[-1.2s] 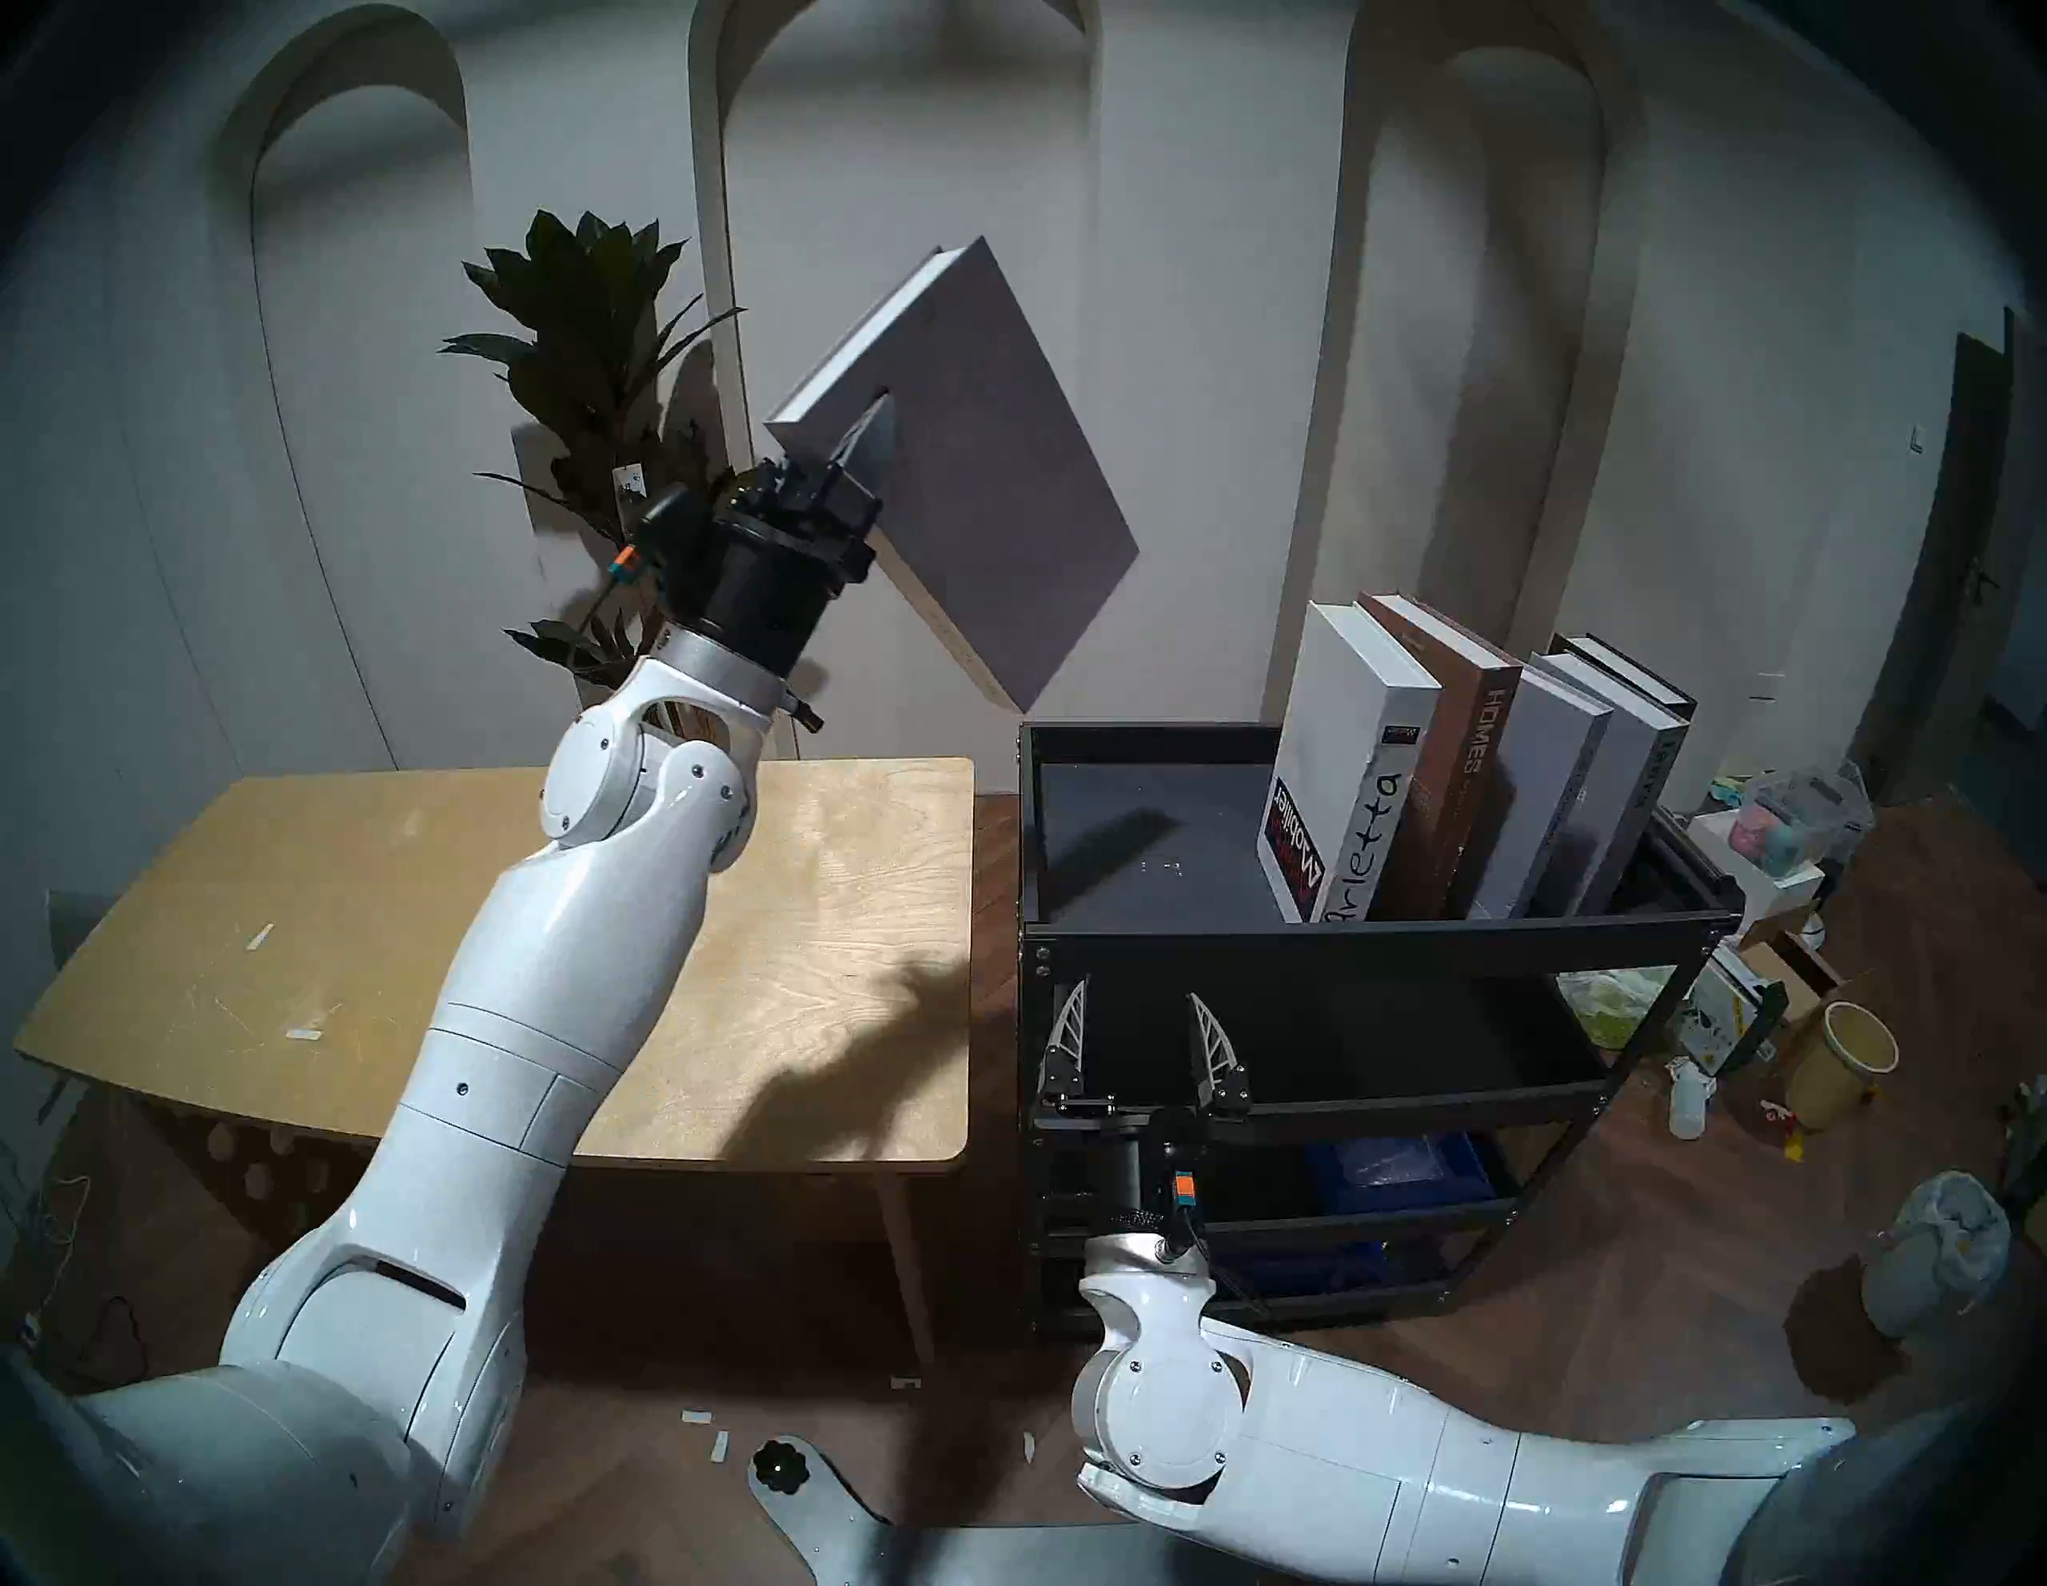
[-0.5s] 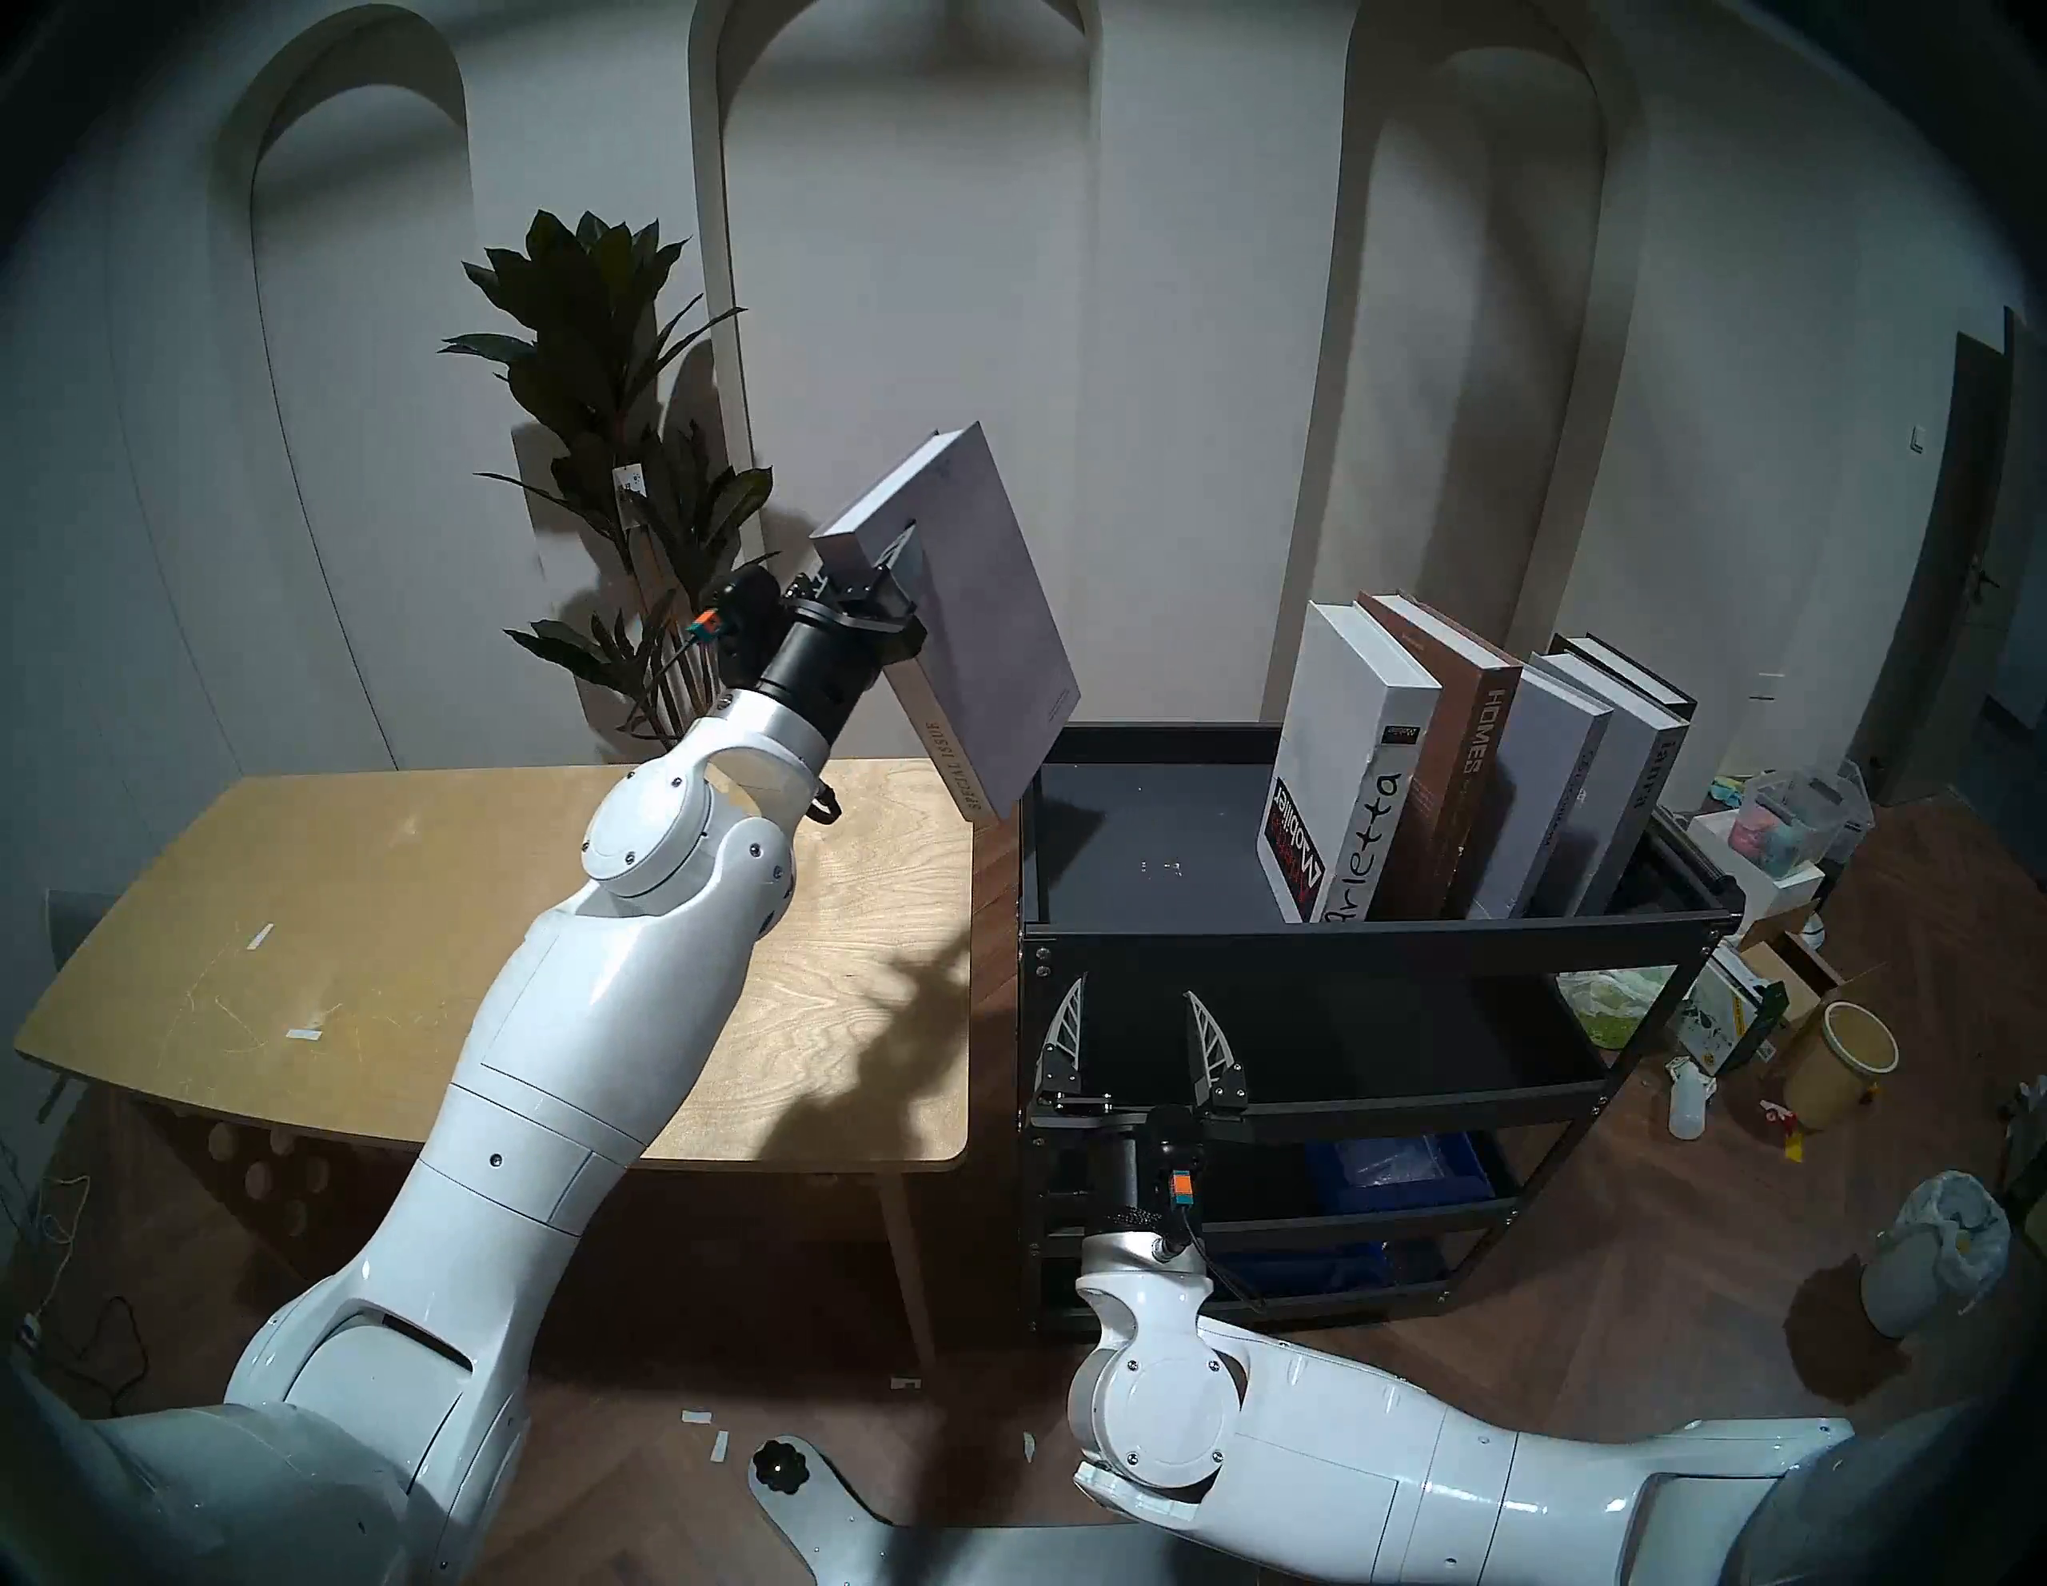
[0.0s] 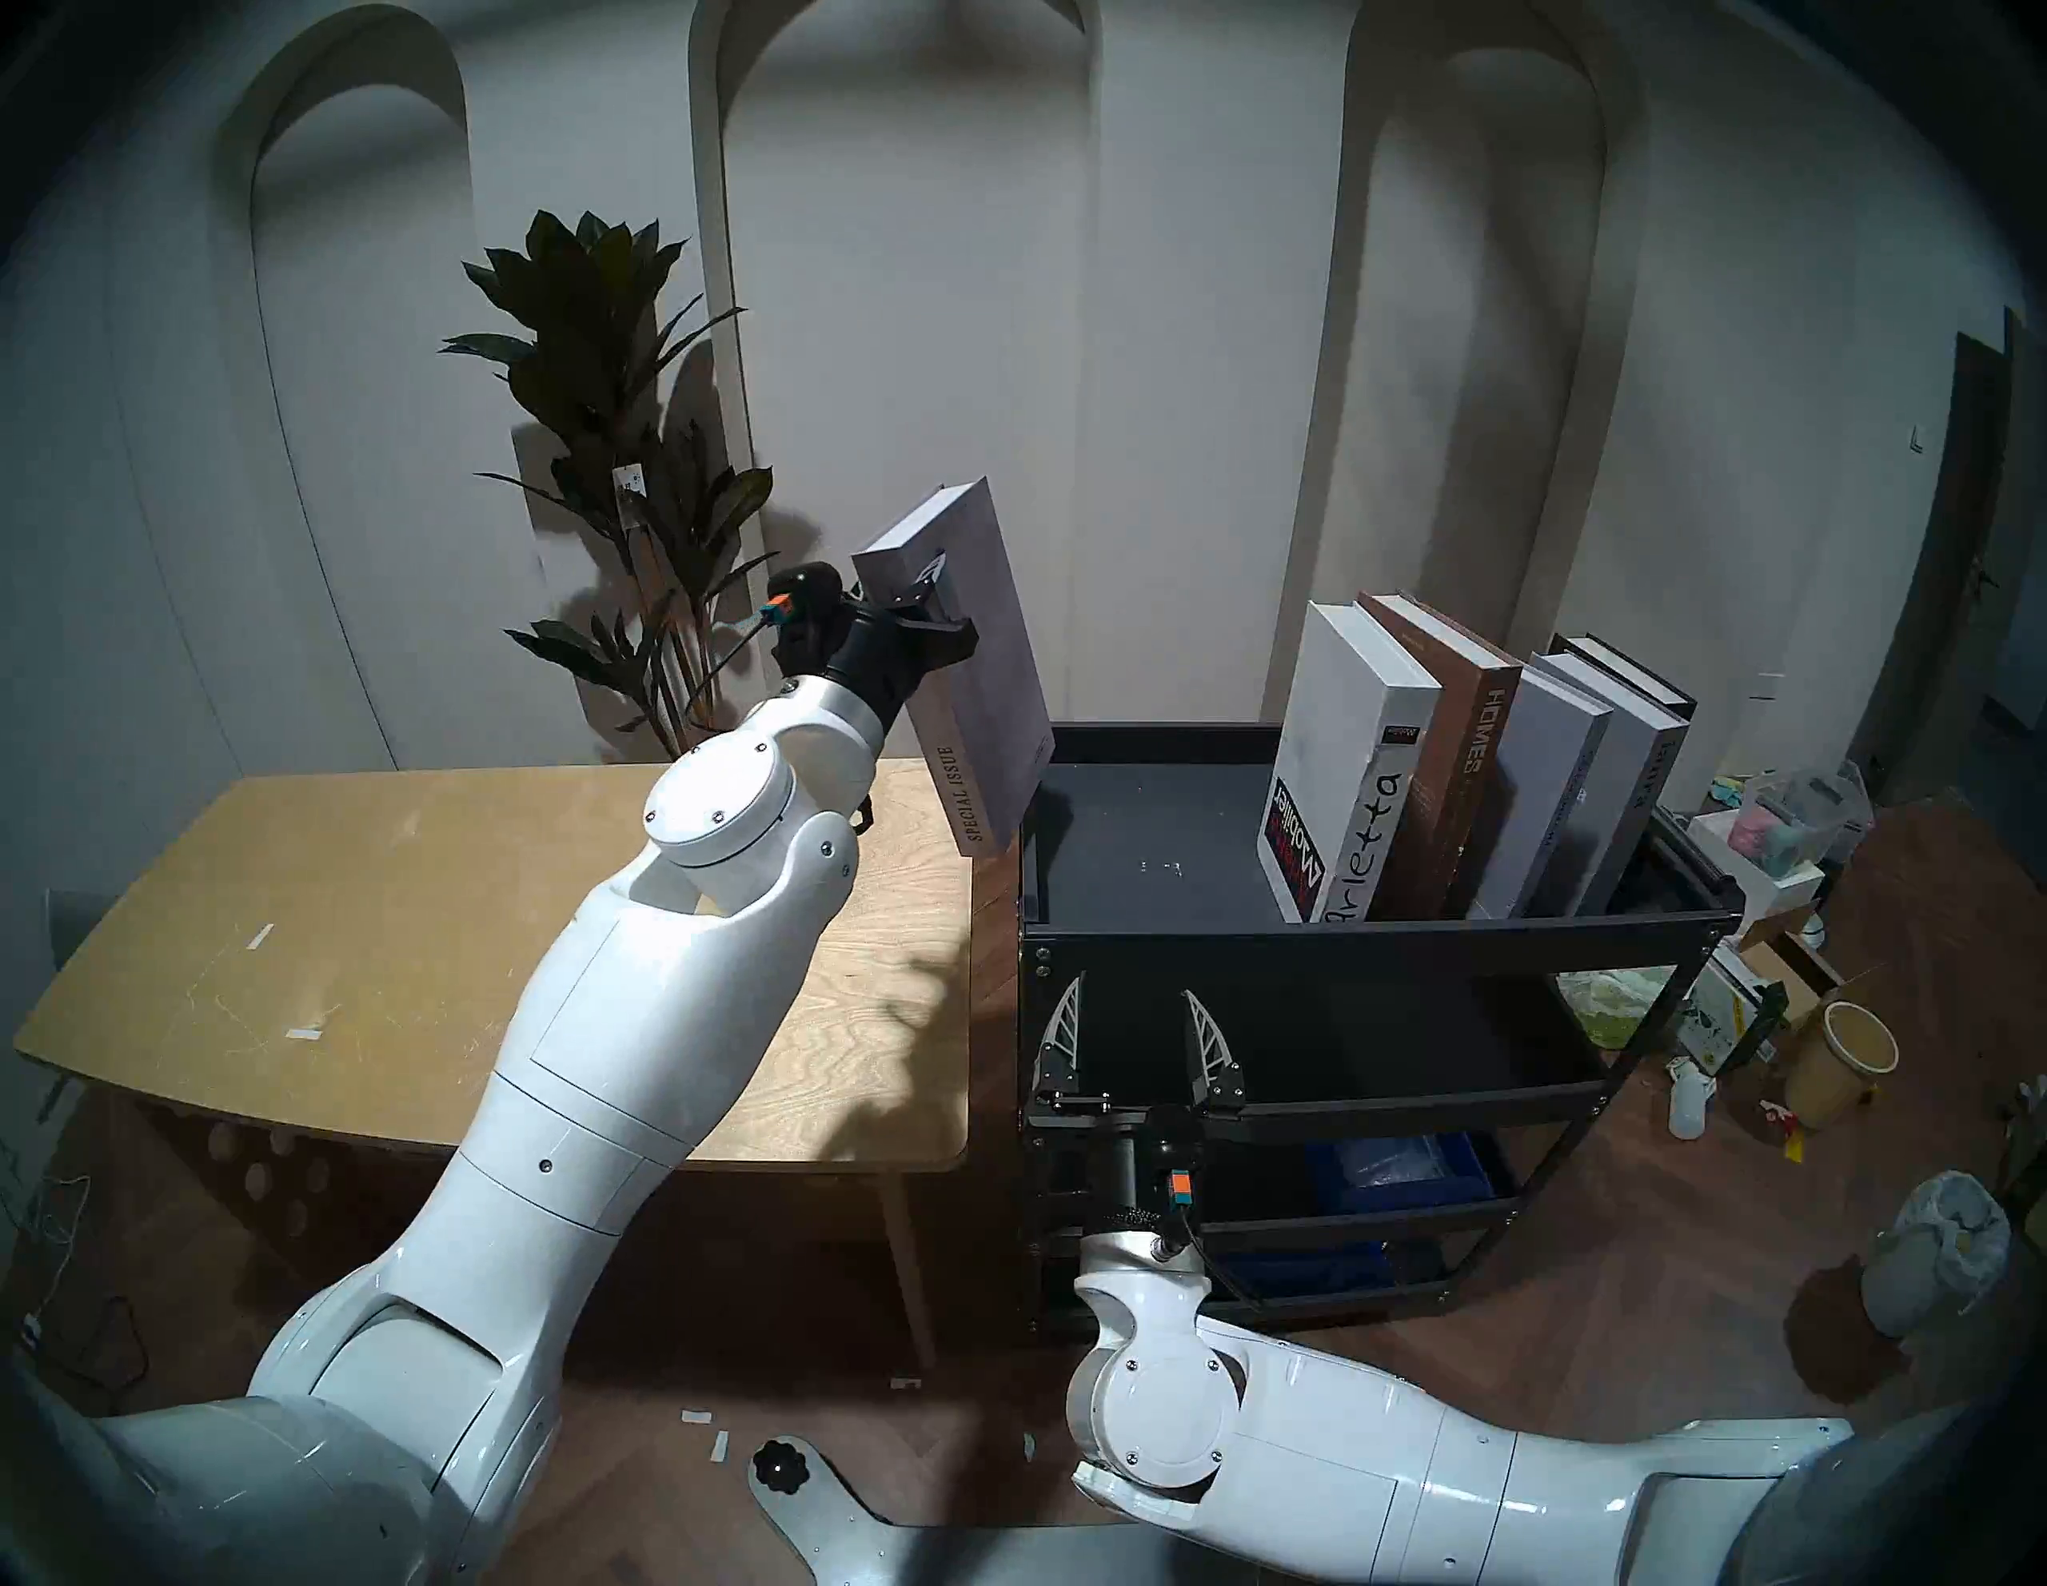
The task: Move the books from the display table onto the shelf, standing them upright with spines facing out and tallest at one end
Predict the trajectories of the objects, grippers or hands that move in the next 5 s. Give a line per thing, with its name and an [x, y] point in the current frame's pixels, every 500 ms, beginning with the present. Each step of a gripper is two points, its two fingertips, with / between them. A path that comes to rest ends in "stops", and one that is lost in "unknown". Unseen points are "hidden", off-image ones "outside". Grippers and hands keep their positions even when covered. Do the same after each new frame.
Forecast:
grey hardcover book: [960, 665] [985, 620] [1016, 618] [1047, 616] [1075, 616] [1093, 628] [1081, 657] [1087, 711] [1114, 748] [1130, 750] [1155, 761]
robot's left gripper: [904, 559]/[942, 553] [938, 491]/[982, 485] [994, 498]/[1041, 493] [1045, 410]/[1097, 397] [1028, 510]/[1075, 507] [1070, 510]/[1116, 508] [1076, 538]/[1121, 537] [1073, 595]/[1116, 594] [1110, 647]/[1152, 648] [1124, 643]/[1166, 644] [1149, 662]/[1196, 664]

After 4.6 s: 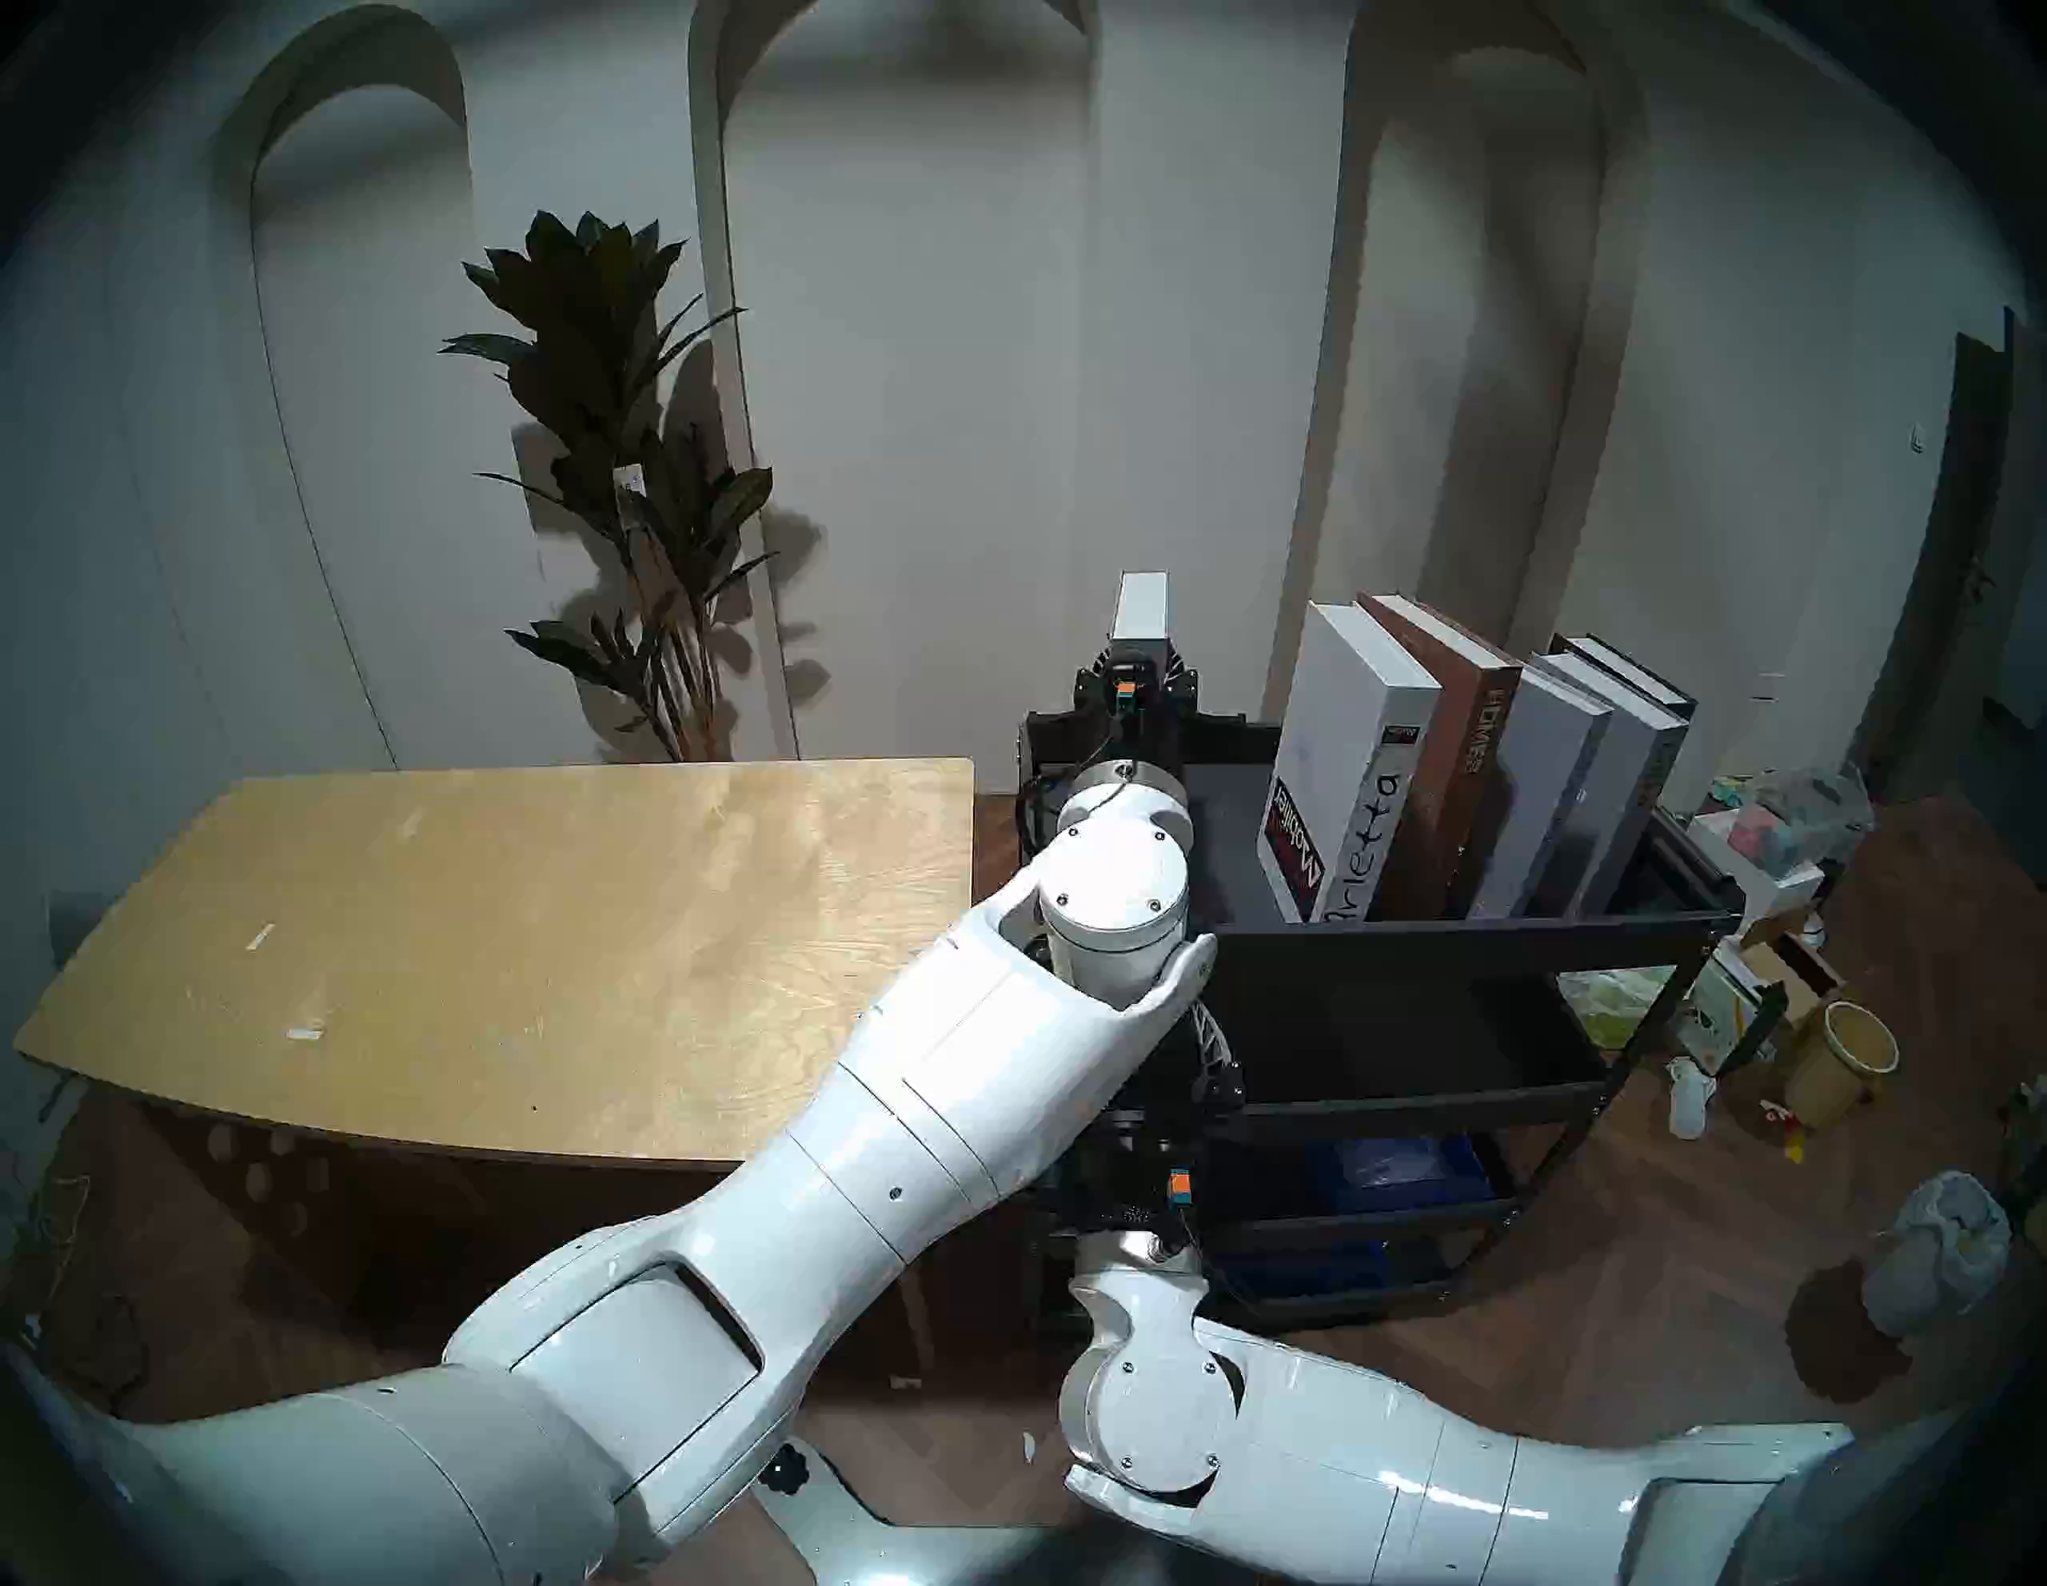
grey hardcover book: [1132, 748] [1159, 762] [1175, 764] [1180, 764] hidden [1180, 764] stops
robot's left gripper: [1127, 644]/[1172, 645] [1153, 665]/[1200, 667] [1128, 662]/[1230, 666] [1149, 627]/[1256, 619] [1180, 554]/[1300, 544] [1034, 411]/[1159, 419] [877, 345]/[1015, 371] [810, 444]/[937, 498] [680, 620]/[783, 674] [590, 733]/[690, 772] [550, 824]/[651, 856]

